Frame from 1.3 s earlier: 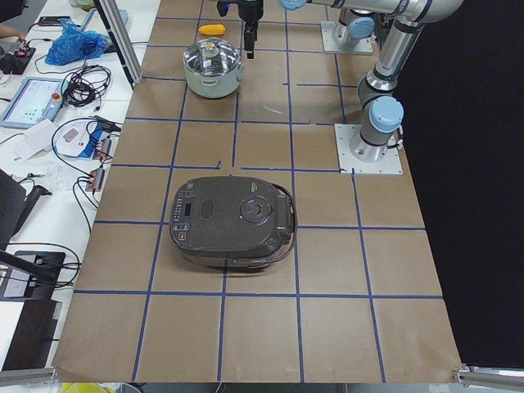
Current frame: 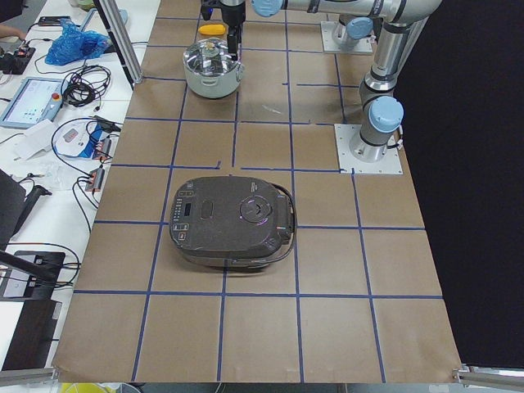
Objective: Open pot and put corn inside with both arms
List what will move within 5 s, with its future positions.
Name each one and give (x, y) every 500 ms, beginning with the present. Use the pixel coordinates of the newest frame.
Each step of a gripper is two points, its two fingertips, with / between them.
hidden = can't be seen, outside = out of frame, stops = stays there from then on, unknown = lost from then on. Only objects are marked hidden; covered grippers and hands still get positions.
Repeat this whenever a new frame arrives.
glass pot lid: (212, 56) (212, 56) (212, 56) (212, 56) (212, 56) (212, 56) (211, 58) (205, 77) (200, 96) (201, 119) (203, 136)
left gripper: (234, 61)/(234, 52) (225, 57)/(225, 50) (215, 54)/(215, 48) (212, 54)/(212, 48) (212, 55)/(212, 50) (211, 54)/(211, 49) (210, 55)/(210, 51) (204, 74)/(204, 69) (198, 93)/(198, 88) (199, 115)/(199, 110) (201, 133)/(201, 128)

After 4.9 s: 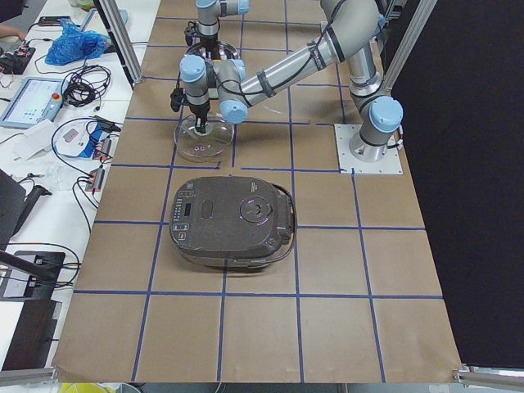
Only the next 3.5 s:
left gripper: (201, 133)/(201, 128) (198, 133)/(198, 128) (198, 134)/(198, 128) (203, 129)/(204, 121) (215, 107)/(216, 99) (228, 88)/(228, 79) (239, 74)/(239, 66) (248, 64)/(248, 56)
right gripper: (210, 69)/(210, 63) (210, 62)/(210, 55) (215, 36)/(215, 30) (223, 8)/(223, 2) outside outside outside outside

